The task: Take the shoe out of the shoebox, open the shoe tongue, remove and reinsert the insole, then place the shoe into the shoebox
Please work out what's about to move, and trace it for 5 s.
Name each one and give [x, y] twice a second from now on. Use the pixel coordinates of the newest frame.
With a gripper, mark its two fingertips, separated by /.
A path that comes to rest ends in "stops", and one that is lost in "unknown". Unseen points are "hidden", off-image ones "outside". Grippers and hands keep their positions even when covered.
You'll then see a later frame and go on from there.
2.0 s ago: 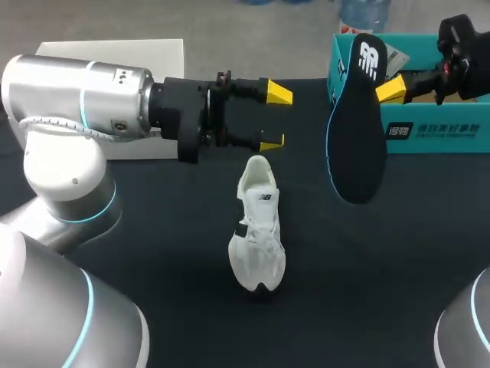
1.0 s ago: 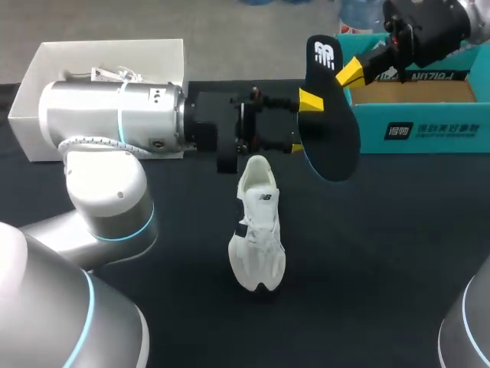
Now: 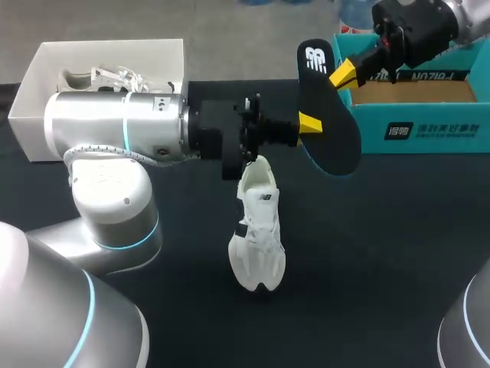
black and blue insole: [328, 112] [322, 117] [316, 115] [310, 115] [305, 112] [303, 108] [302, 104] [300, 99] [299, 98] [297, 98] [297, 109]
robot's left gripper: [321, 129]/[320, 131] [316, 124]/[316, 126] [310, 122]/[310, 125] [300, 120]/[300, 123] [297, 117]/[297, 120] [298, 115]/[297, 118] [292, 105]/[292, 109] [292, 95]/[292, 99] [292, 91]/[292, 94] [290, 82]/[290, 84] [290, 83]/[290, 82]
robot's right gripper: [332, 85]/[332, 86] [336, 71]/[340, 97] [348, 74]/[351, 105] [351, 75]/[354, 106] [351, 82]/[350, 115] [349, 78]/[349, 113] stops

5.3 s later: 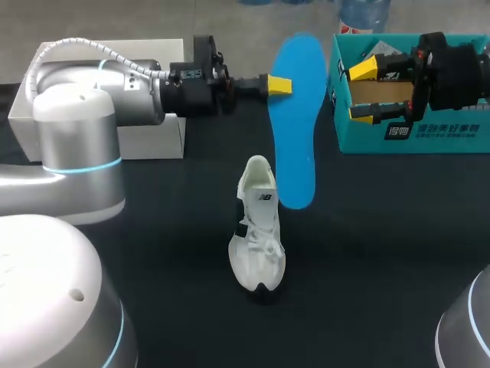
black and blue insole: [296, 117] [298, 122] [300, 127] [303, 129] [305, 132] [307, 130] [309, 128] stops
robot's left gripper: [291, 90]/[291, 88] [296, 96]/[296, 93] [296, 99]/[296, 97] [301, 100]/[301, 98] [300, 103]/[300, 101] [303, 102]/[303, 99] [302, 101]/[302, 98] [305, 101]/[305, 98] [302, 98]/[303, 95] stops
robot's right gripper: [350, 78]/[350, 113] [350, 77]/[350, 111] [340, 84]/[338, 119] [334, 83]/[334, 119] [347, 63]/[364, 103] [340, 69]/[377, 103] [328, 64]/[373, 89] [300, 80]/[353, 93] [281, 91]/[336, 95] [277, 90]/[333, 93] [274, 86]/[330, 90]

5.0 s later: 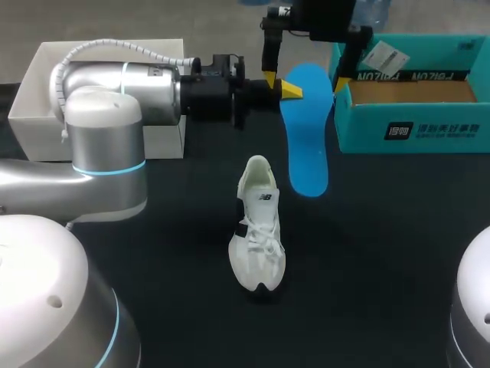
black and blue insole: [307, 125] [304, 127] [299, 125] [297, 125] [292, 123] [286, 121] [286, 121] [287, 113] [286, 102] [286, 91] [285, 82]
robot's left gripper: [301, 98]/[301, 96] [297, 100]/[298, 97] [293, 98]/[293, 96] [291, 99]/[291, 96] [287, 97]/[287, 94] [282, 94]/[282, 91] [281, 93]/[281, 90] [281, 86]/[281, 84] [282, 79]/[282, 78] [281, 79]/[281, 80] [278, 76]/[278, 78]
robot's right gripper: [274, 86]/[330, 90] [285, 82]/[336, 96] [308, 80]/[350, 102] [316, 79]/[344, 107] [325, 78]/[344, 109] [336, 90]/[338, 122] [344, 85]/[342, 118] stops

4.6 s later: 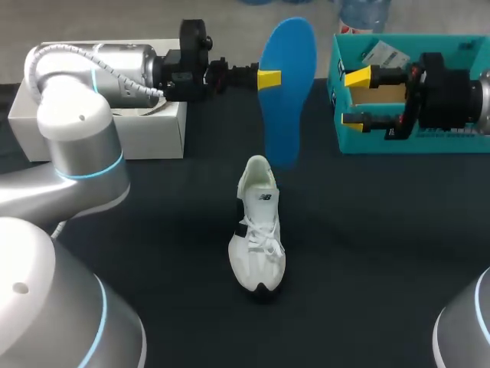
black and blue insole: [286, 89] [285, 80] [284, 79] [284, 80] [285, 88] [287, 93] [296, 95] [307, 97] [308, 95] [310, 94] [311, 86]
robot's left gripper: [280, 77]/[280, 78] [278, 77]/[278, 80] [277, 78]/[277, 82] [276, 80]/[276, 84] [278, 93]/[278, 96] [279, 97]/[279, 100] [292, 102]/[292, 105] [300, 102]/[300, 105] [302, 101]/[301, 104] [298, 91]/[296, 110] [274, 80]/[269, 117]
robot's right gripper: [344, 84]/[342, 118] [344, 84]/[342, 118] [344, 84]/[342, 117] [344, 84]/[341, 117] [344, 84]/[341, 117] [340, 86]/[339, 119] [323, 79]/[323, 112] [315, 89]/[315, 103] [310, 97]/[310, 99] [310, 97]/[310, 99] [318, 99]/[318, 100]

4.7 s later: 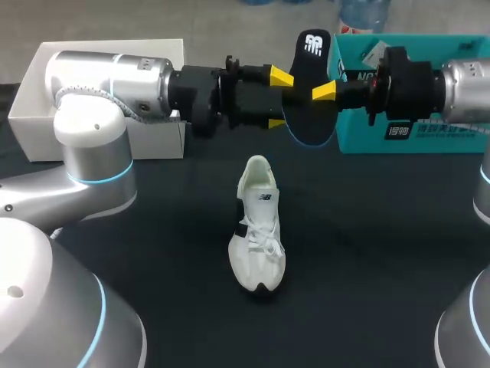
black and blue insole: [310, 94] [312, 82] [314, 70] [313, 61] [309, 56] [306, 53] [305, 50] [299, 52] [285, 61] [277, 68] [268, 82]
robot's left gripper: [292, 85]/[290, 115] [257, 83]/[252, 118] [220, 68]/[214, 100] [177, 55]/[170, 81] [145, 54]/[139, 79] [141, 54]/[135, 77] stops
robot's right gripper: [312, 97]/[312, 99] [319, 98]/[319, 100] [319, 84]/[319, 85] [313, 72]/[314, 74] [310, 68]/[310, 70] [306, 65]/[307, 66] [304, 64]/[305, 65] [302, 68]/[303, 69] [283, 83]/[283, 84] [279, 84]/[280, 84] [270, 101]/[271, 102]

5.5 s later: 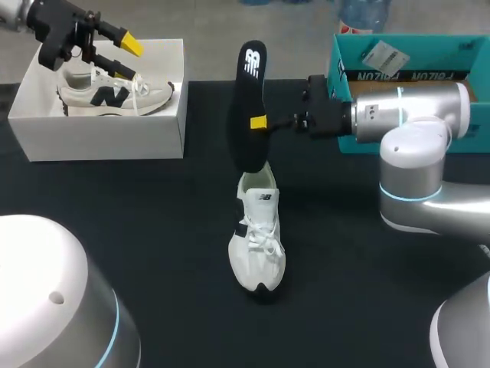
black and blue insole: [248, 110] [243, 117] [242, 130] [241, 143] [243, 135] [247, 129] [244, 136] [251, 130] [249, 132] [247, 142] [247, 149]
robot's right gripper: [251, 126]/[251, 126] [244, 132]/[245, 132] [247, 137]/[248, 138] [243, 156]/[243, 156] [244, 151]/[245, 151] [249, 145]/[250, 145] [246, 153]/[246, 154] [253, 147]/[253, 147] [252, 148]/[252, 148] [250, 158]/[250, 158] [249, 169]/[249, 169]

